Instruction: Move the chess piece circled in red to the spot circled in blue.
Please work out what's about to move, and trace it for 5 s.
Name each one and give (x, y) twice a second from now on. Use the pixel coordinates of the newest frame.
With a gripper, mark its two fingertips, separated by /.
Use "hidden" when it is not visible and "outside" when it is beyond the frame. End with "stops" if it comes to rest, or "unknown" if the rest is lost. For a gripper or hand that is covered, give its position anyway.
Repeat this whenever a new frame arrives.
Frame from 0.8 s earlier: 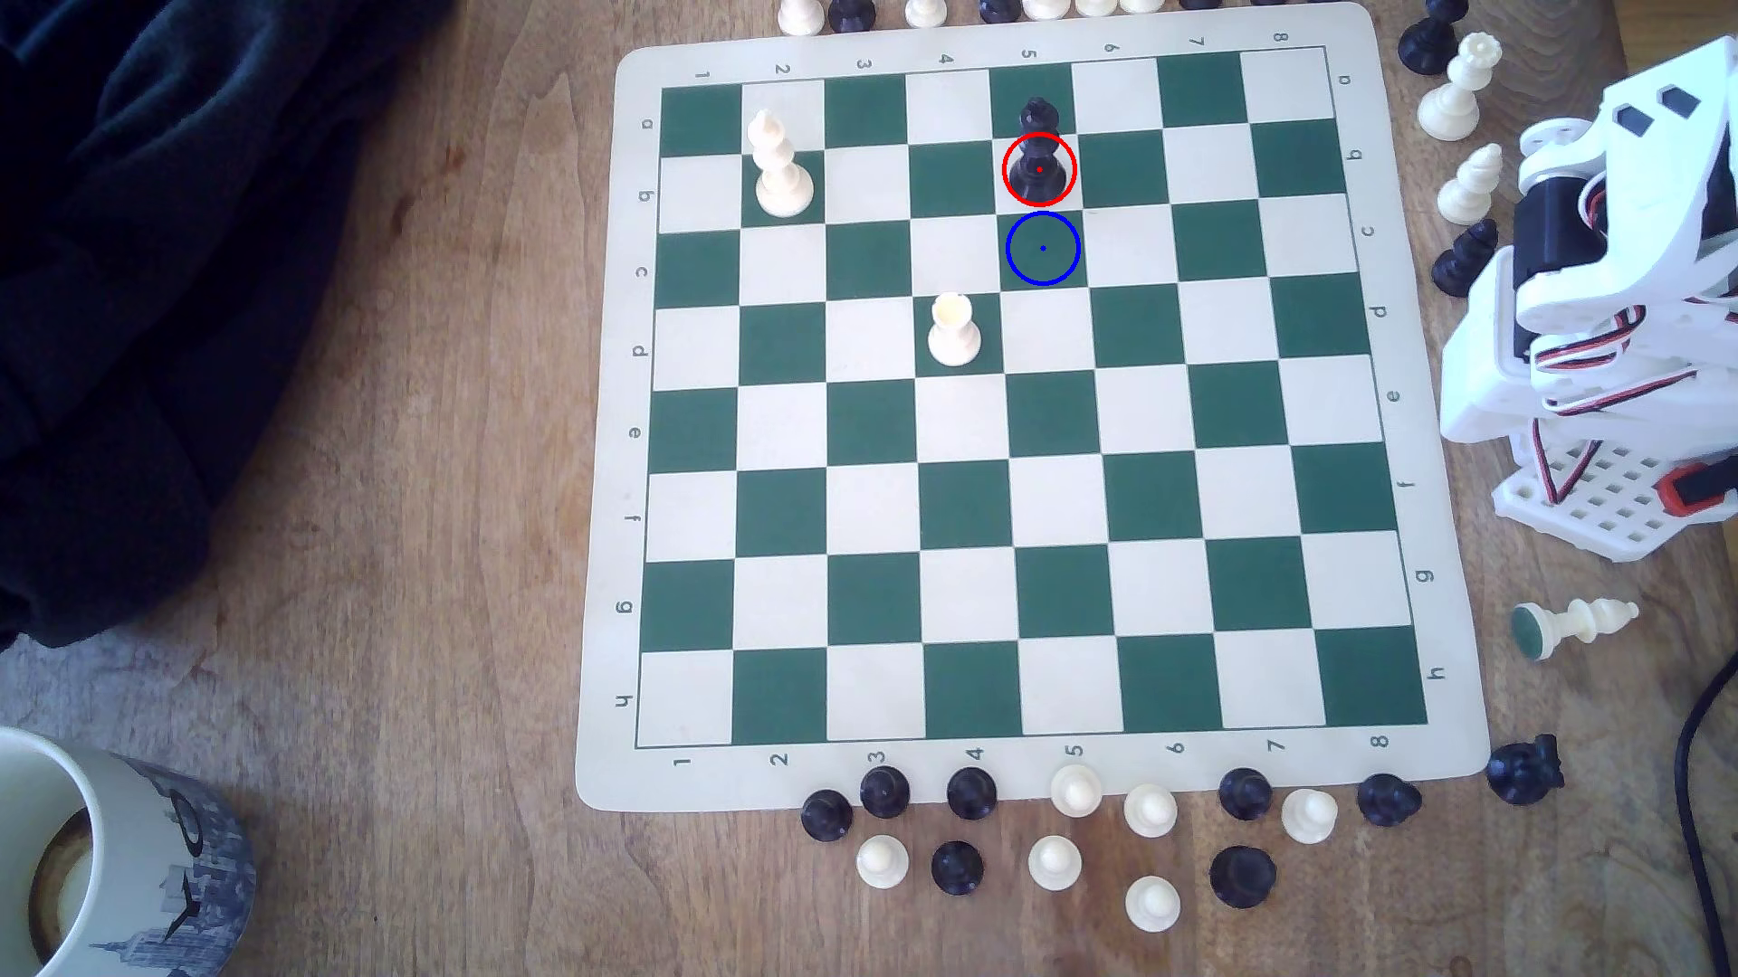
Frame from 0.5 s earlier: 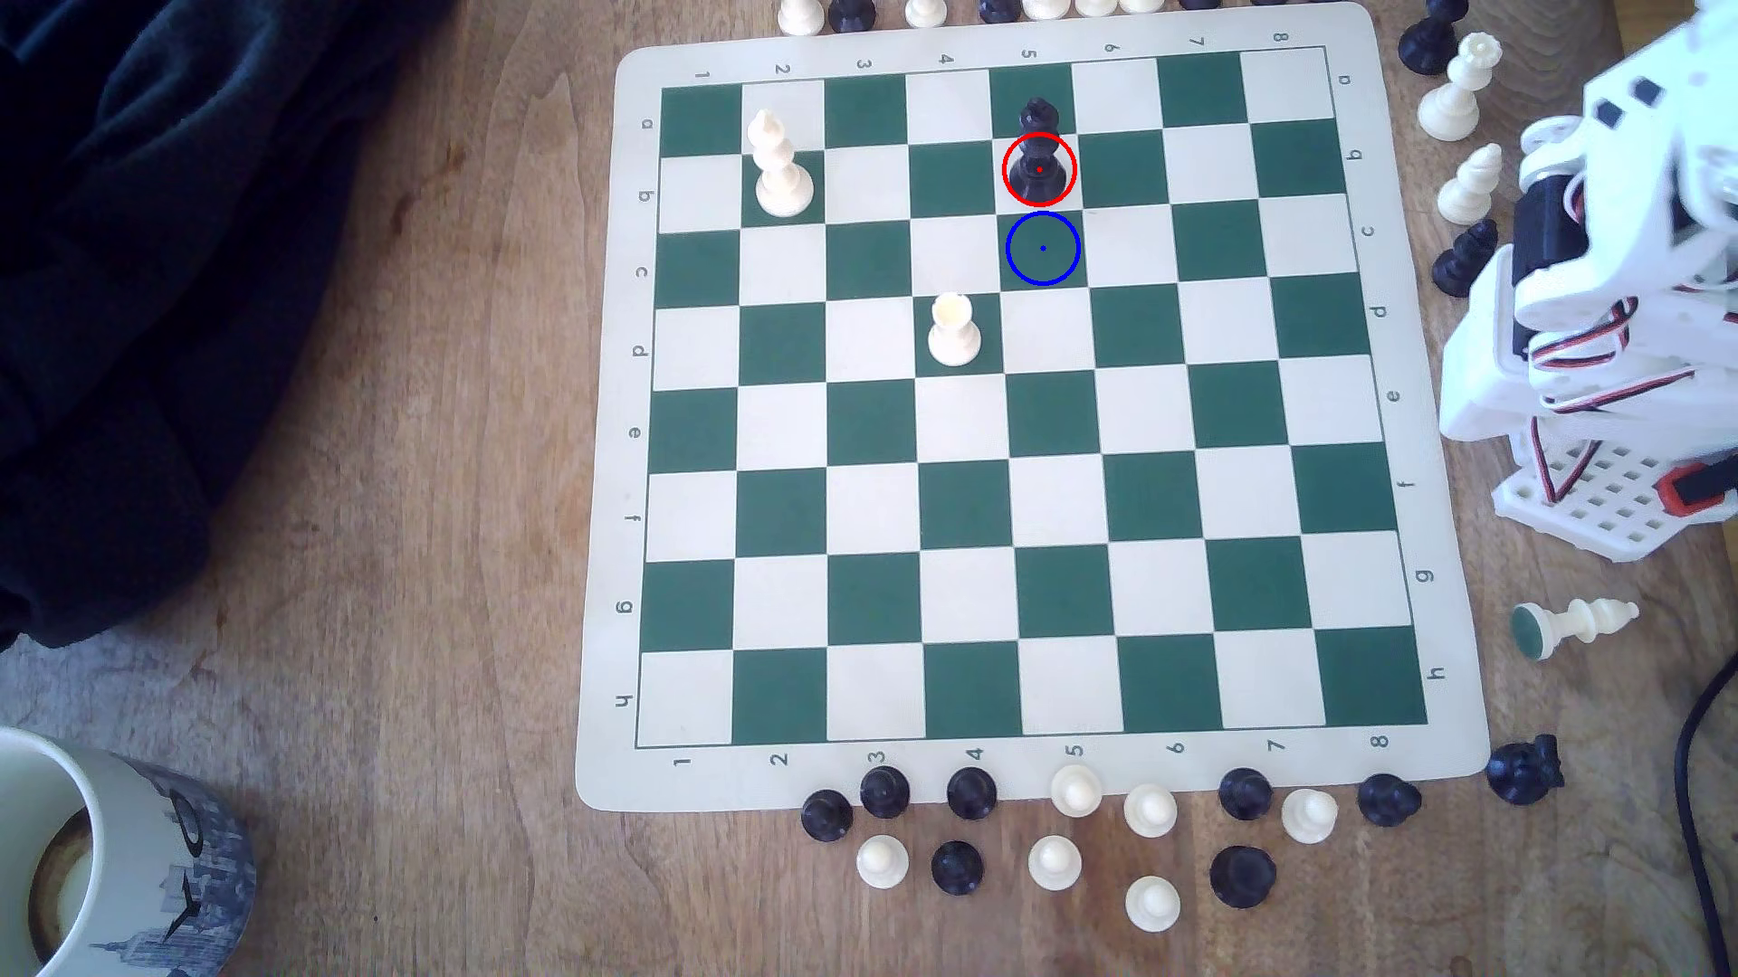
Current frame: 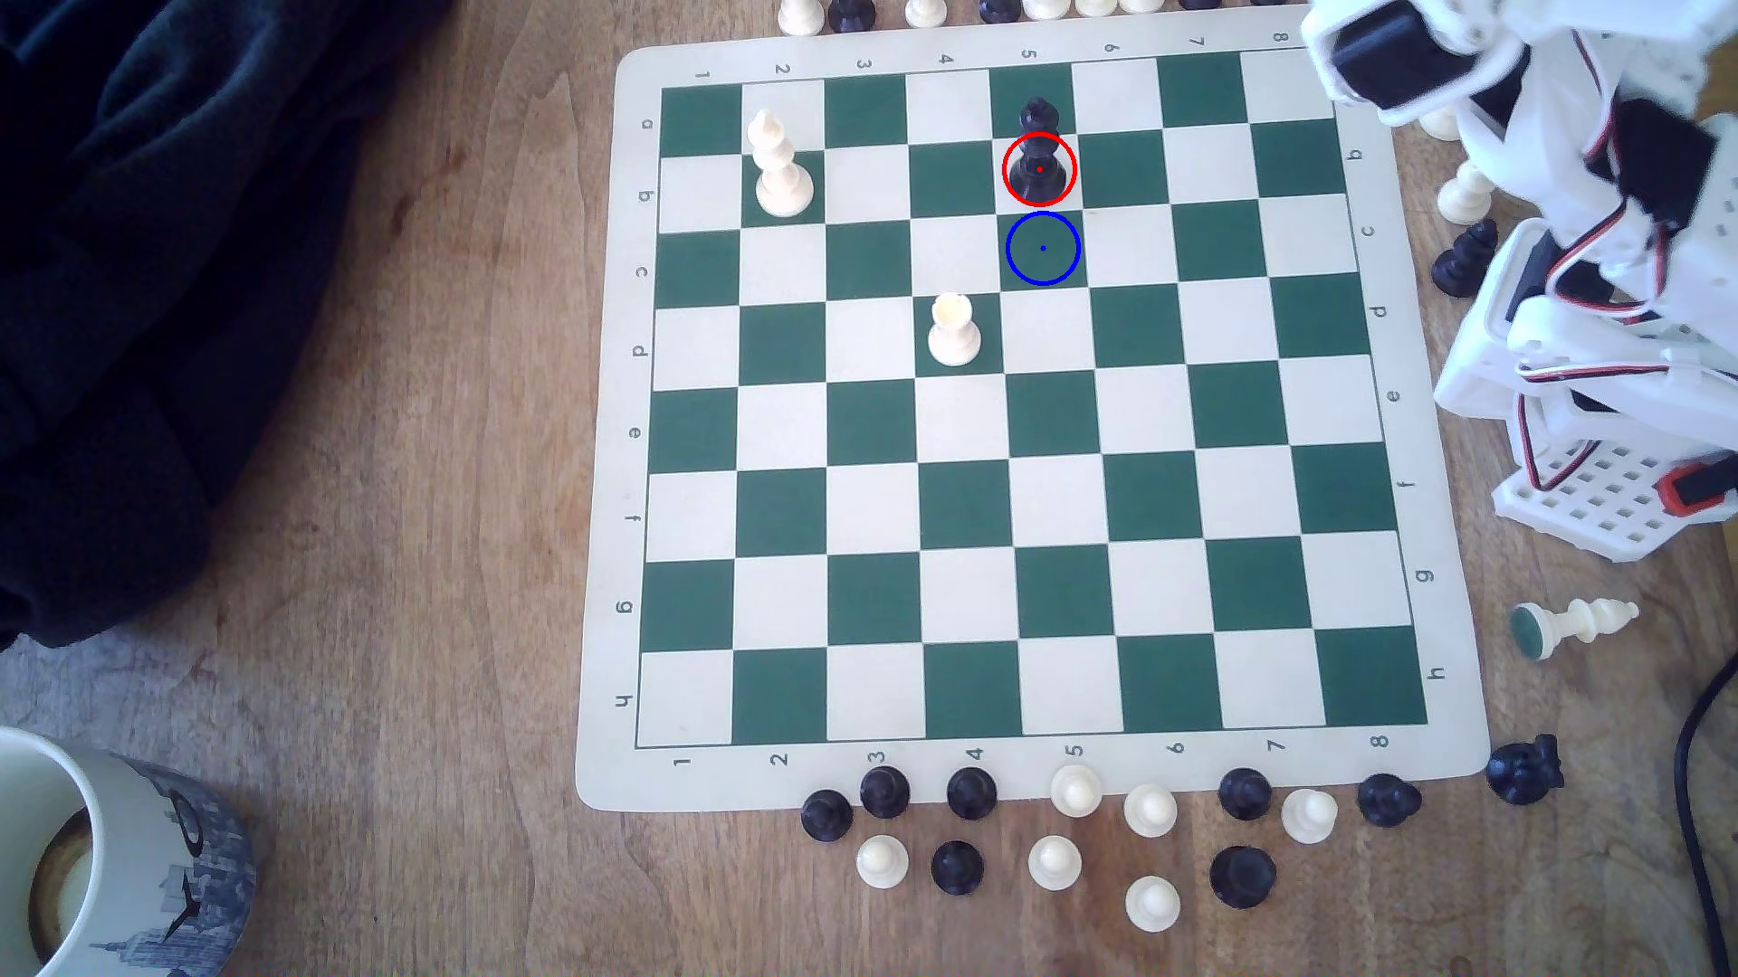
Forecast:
gripper: outside outside (1088, 4)/outside (1066, 102)/(1095, 71) (1033, 132)/(1066, 95) (1038, 157)/(1067, 125) (1012, 148)/(1041, 116) (1014, 137)/(1034, 115) (1001, 140)/(1016, 123) (1016, 149)/(1034, 128) (1012, 158)/(1025, 143)

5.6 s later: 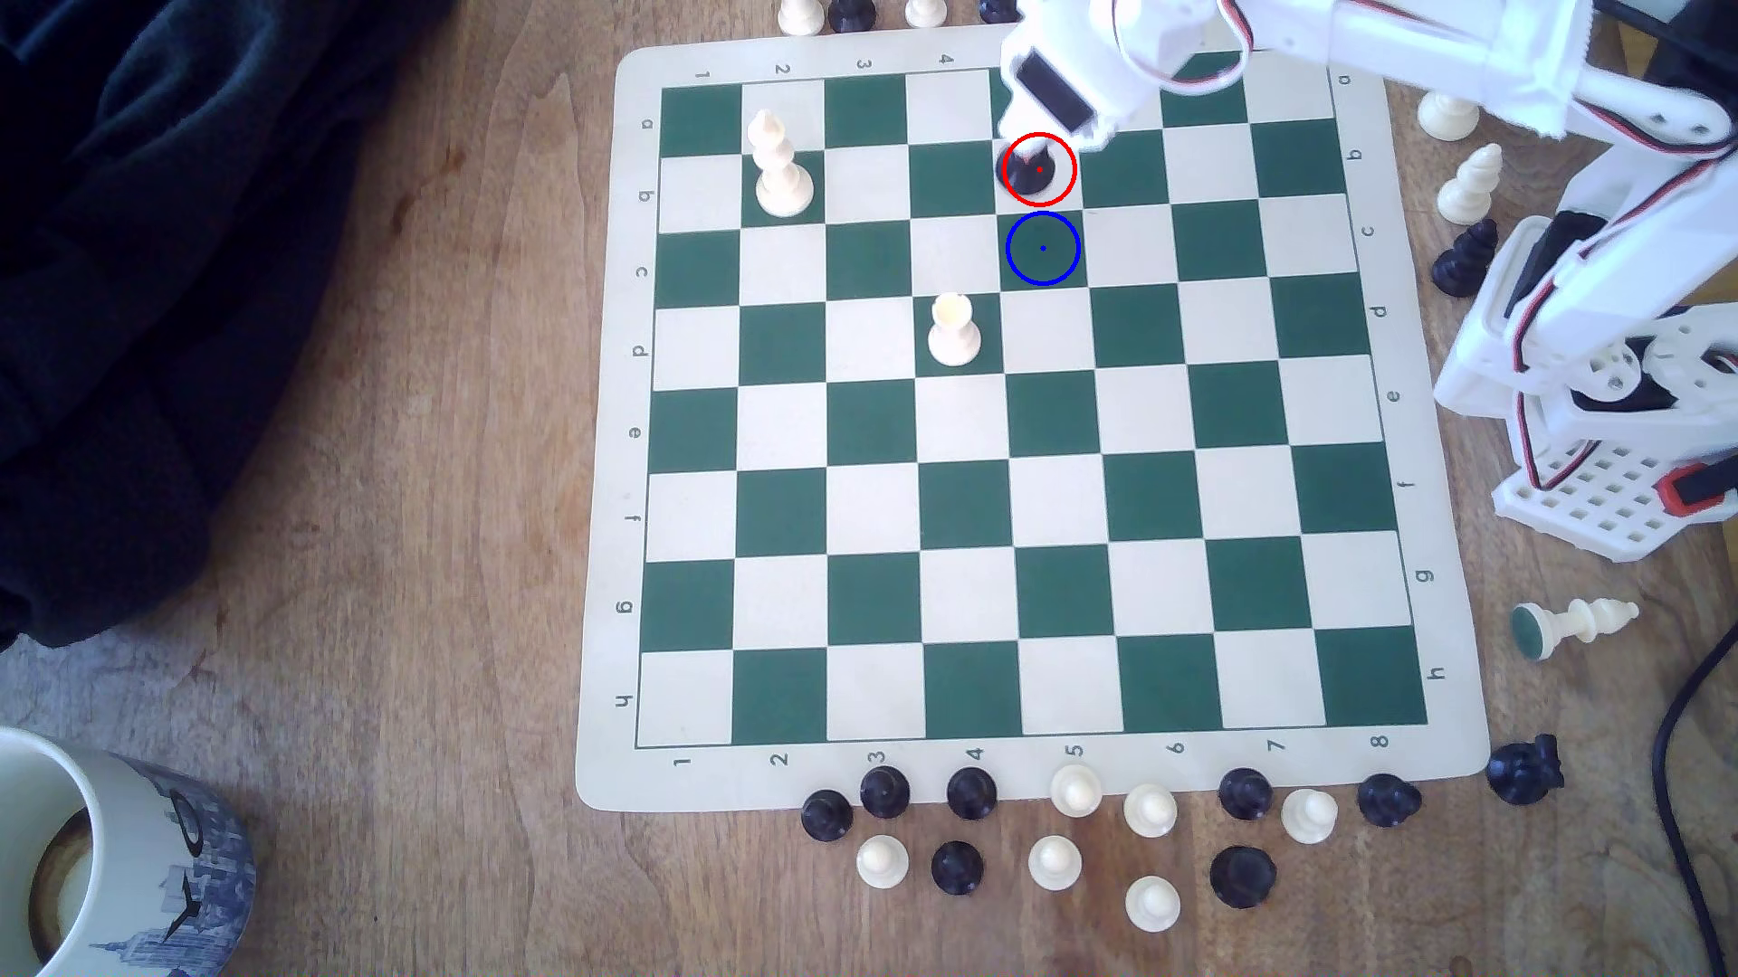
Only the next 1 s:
black chess king: (1024, 147) (1032, 225) (1043, 236)
gripper: (1012, 145)/(1024, 129) (1014, 227)/(1023, 210) (1026, 236)/(1035, 220)

